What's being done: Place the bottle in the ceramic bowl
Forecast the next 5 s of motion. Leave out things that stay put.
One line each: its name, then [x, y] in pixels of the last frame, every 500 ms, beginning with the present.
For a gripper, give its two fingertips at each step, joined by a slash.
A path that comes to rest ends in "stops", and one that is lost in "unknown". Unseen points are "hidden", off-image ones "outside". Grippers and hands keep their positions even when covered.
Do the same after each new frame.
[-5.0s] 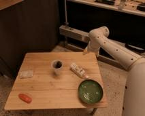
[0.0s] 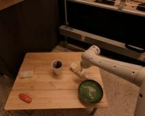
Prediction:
robot's right gripper: [91, 65]/[75, 71] [92, 66]/[76, 72] [92, 66]/[76, 73] [89, 68]/[79, 73] [86, 70]/[83, 72] [85, 70]/[84, 71] [86, 70]/[84, 70] [86, 71]/[84, 71] [86, 71]/[84, 71] [86, 71]/[85, 71] [86, 66]/[79, 70]

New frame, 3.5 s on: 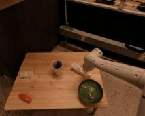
clear plastic bottle with white label: [80, 70] [80, 70] [80, 70] [80, 70] [80, 70] [80, 70] [80, 70] [81, 70] [82, 69] [83, 68] [85, 67]
robot's right gripper: [86, 71]/[84, 71] [86, 71]/[84, 71] [86, 71]/[85, 71] [86, 66]/[79, 70] [85, 64]/[75, 71] [86, 65]/[77, 73] [85, 68]/[78, 76] [83, 69]/[80, 72] [83, 70]/[83, 70] [84, 68]/[84, 68] [85, 67]/[84, 68]

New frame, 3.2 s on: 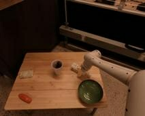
clear plastic bottle with white label: [80, 70] [81, 70] [82, 69] [84, 67] [85, 67] [87, 68] [89, 69] [90, 70] [91, 72] [91, 73] [91, 74]
robot's right gripper: [84, 69]/[79, 75] [83, 69]/[81, 71] [83, 69]/[83, 69] [85, 68]/[84, 69] [86, 67]/[85, 69] [88, 68]/[87, 69] [90, 70]/[89, 71] [92, 71]/[90, 73] [93, 75]/[92, 76] [93, 75]/[92, 77] [94, 75]/[91, 80]

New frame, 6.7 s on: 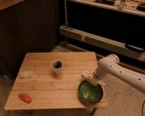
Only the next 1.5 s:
clear plastic bottle with white label: [92, 79] [91, 82] [90, 85] [89, 88]
robot's right gripper: [96, 77]/[91, 83] [94, 82]/[93, 83] [92, 90]/[90, 93] [94, 86]/[90, 92]

